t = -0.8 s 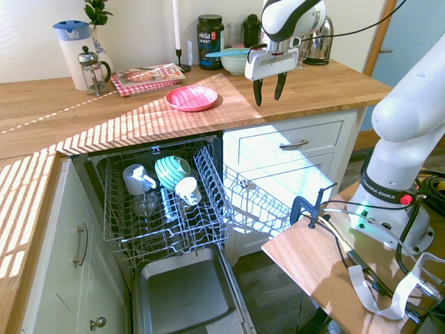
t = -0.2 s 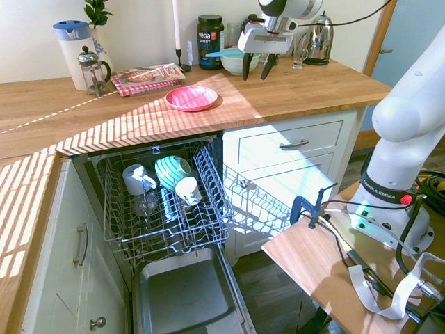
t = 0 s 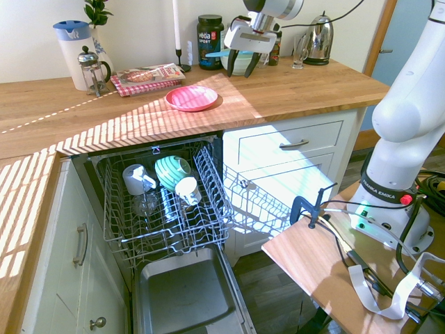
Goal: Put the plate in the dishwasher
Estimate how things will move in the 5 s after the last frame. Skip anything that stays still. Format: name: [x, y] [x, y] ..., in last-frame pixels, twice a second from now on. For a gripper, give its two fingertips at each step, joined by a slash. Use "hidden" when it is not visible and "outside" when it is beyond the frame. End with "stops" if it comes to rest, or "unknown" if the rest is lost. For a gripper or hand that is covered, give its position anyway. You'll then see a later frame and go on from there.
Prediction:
pink plate: [191, 98] [191, 98] [191, 98] [190, 99] [185, 101] [175, 103] [163, 105] [151, 140] [153, 179] [149, 199] [146, 209]
robot gripper: [229, 77]/[246, 77] [205, 94]/[221, 95] [204, 93]/[220, 94] [203, 98]/[215, 96] [203, 99]/[209, 96] [194, 93]/[198, 91] [179, 84]/[182, 82] [156, 112]/[159, 109] [139, 164]/[142, 161] [129, 190]/[131, 186] [121, 200]/[125, 194]

